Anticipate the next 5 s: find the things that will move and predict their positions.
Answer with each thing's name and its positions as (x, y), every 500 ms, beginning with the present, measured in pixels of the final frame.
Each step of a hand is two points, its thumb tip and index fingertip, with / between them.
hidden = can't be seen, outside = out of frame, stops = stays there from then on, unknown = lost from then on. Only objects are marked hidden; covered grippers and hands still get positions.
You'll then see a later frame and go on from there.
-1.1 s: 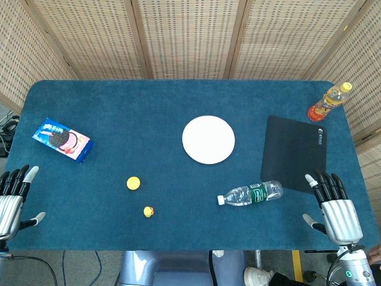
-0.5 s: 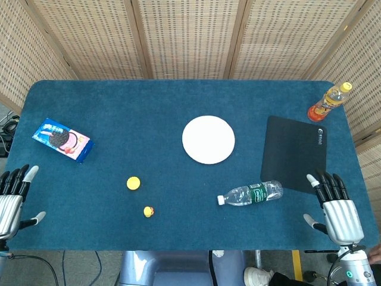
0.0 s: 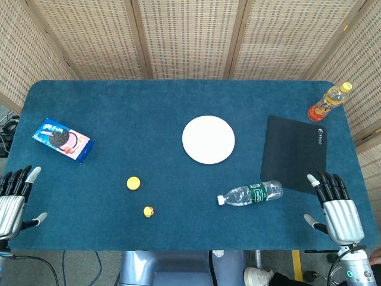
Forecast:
small yellow toy chick: (148, 212) (148, 212) (148, 212) (148, 212) (148, 212) (148, 212) (148, 212) (148, 212) (146, 214) (140, 204) (130, 190)
left robot hand: (46, 214)/(39, 168) (69, 216)/(75, 176) (99, 221)/(119, 189) (118, 221)/(132, 205) (132, 217)/(146, 203) (137, 218)/(151, 205) (139, 219)/(152, 206) (142, 218)/(152, 207) (141, 217)/(150, 209) (135, 207)/(143, 198) (126, 194)/(132, 184)
right robot hand: (305, 215)/(308, 176) (307, 214)/(312, 174) (309, 214)/(315, 173) (311, 212)/(318, 172) (313, 211)/(321, 170) (313, 210)/(322, 170) (313, 211)/(322, 170) (313, 211)/(321, 170) stops

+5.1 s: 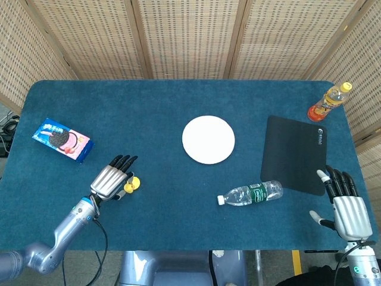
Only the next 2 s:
left robot hand: (124, 192)/(130, 182) (125, 187)/(129, 177) (127, 187)/(136, 172) (115, 183)/(125, 153) (73, 204)/(75, 165)

